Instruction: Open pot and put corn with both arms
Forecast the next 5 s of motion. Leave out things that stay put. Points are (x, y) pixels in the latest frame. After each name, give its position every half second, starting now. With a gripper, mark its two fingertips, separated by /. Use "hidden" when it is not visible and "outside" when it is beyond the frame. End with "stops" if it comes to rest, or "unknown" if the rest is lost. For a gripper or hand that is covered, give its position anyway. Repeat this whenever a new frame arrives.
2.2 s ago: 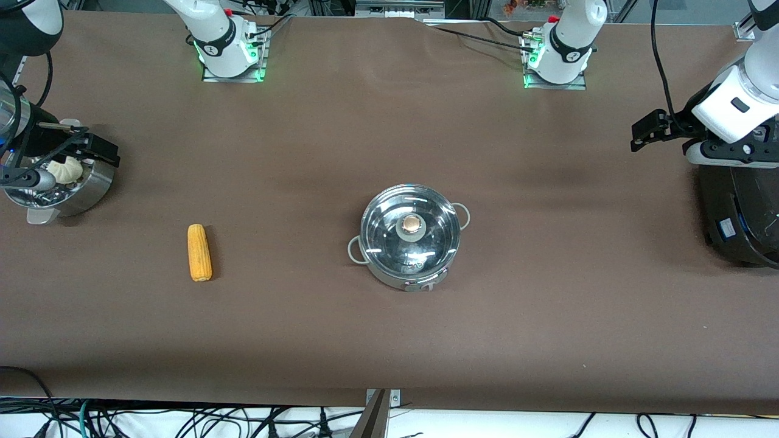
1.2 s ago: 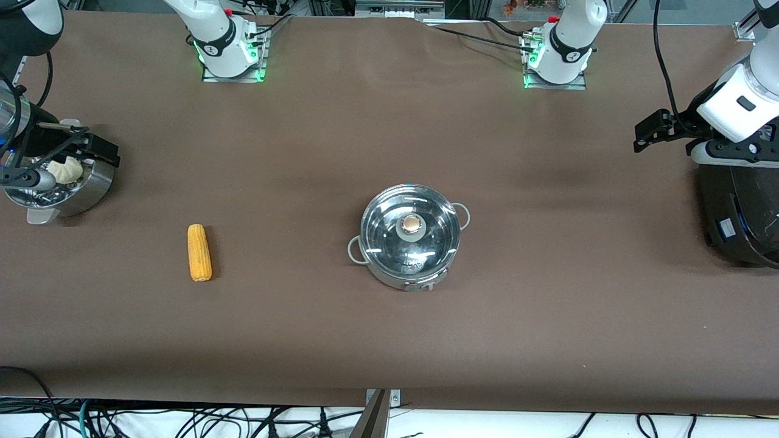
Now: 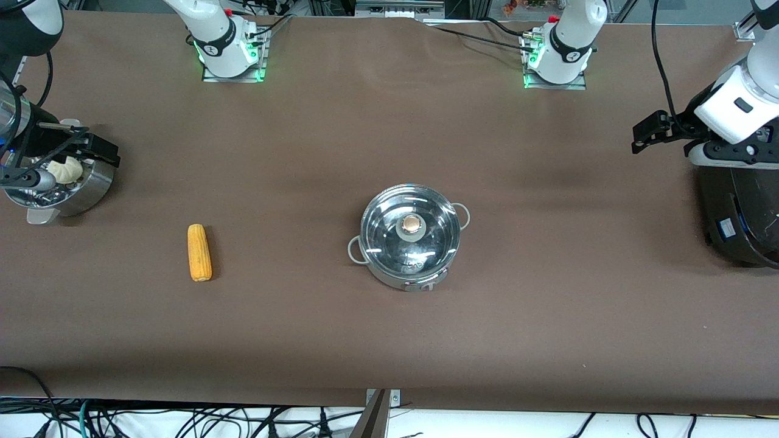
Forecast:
yellow corn cob: (200, 252) (200, 252) (200, 252) (200, 252) (200, 252) (200, 252) (200, 252) (200, 252) (196, 251) (173, 246) (209, 234)
glass pot lid with knob: (410, 230) (410, 230) (410, 230) (410, 230) (410, 230) (410, 230) (410, 230) (410, 230) (417, 228) (458, 217) (502, 210)
robot's left gripper: (635, 149)/(683, 152) (569, 163)/(616, 174) (469, 196)/(508, 215) (415, 210)/(450, 229) (391, 211)/(426, 226) (395, 219)/(430, 234) (396, 220)/(428, 234) (400, 223)/(418, 230) (406, 213)/(424, 221) (445, 197)/(466, 204) (489, 200)/(512, 207)
robot's right gripper: (67, 159)/(115, 163) (69, 161)/(118, 165) (91, 182)/(136, 182) (128, 218)/(167, 217) (162, 253)/(196, 250) (175, 260)/(207, 255) (183, 260)/(214, 255) (194, 259)/(208, 256) (193, 259)/(204, 256) (168, 255)/(180, 253) (197, 243)/(210, 241)

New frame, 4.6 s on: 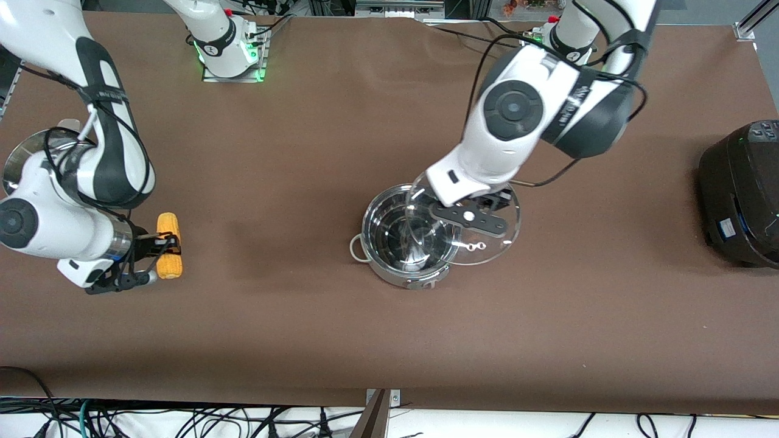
yellow corn cob: (169, 246) (216, 233) (291, 218) (343, 222) (388, 227) (400, 232) (405, 235) stops
glass pot lid with knob: (465, 215) (508, 209) (588, 221) (578, 222) (567, 223) stops
robot's left gripper: (452, 199)/(474, 206) (497, 197)/(520, 203) (587, 212)/(610, 220) (576, 224)/(593, 231) (564, 216)/(580, 223) (564, 215)/(581, 223) (566, 218)/(598, 232) (596, 184)/(637, 200) (611, 150)/(659, 163) (625, 167)/(675, 175) (634, 160)/(683, 165)
robot's right gripper: (165, 253)/(178, 251) (208, 241)/(221, 240) (284, 226)/(298, 226) (343, 226)/(356, 227) (382, 217)/(395, 219) (399, 222)/(411, 224) (401, 227)/(413, 229) (390, 227)/(420, 232) (358, 231)/(396, 234) (262, 224)/(307, 228) (150, 221)/(195, 229)

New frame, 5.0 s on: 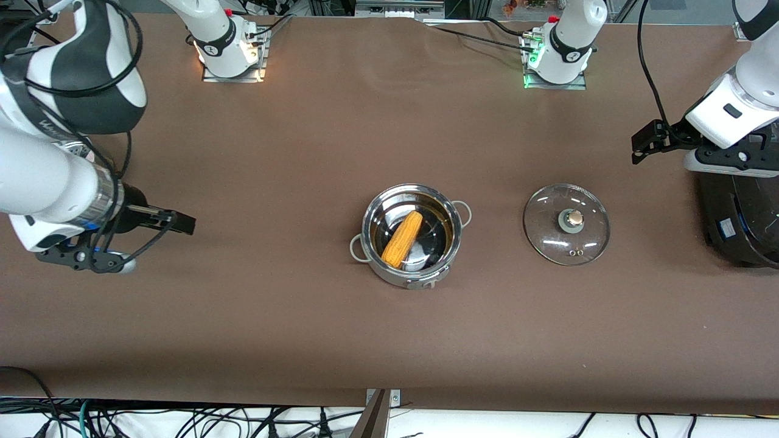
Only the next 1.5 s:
robot's right gripper: (146, 221)/(191, 229) (87, 204)/(131, 214) (74, 179)/(117, 191) (53, 146)/(97, 159)

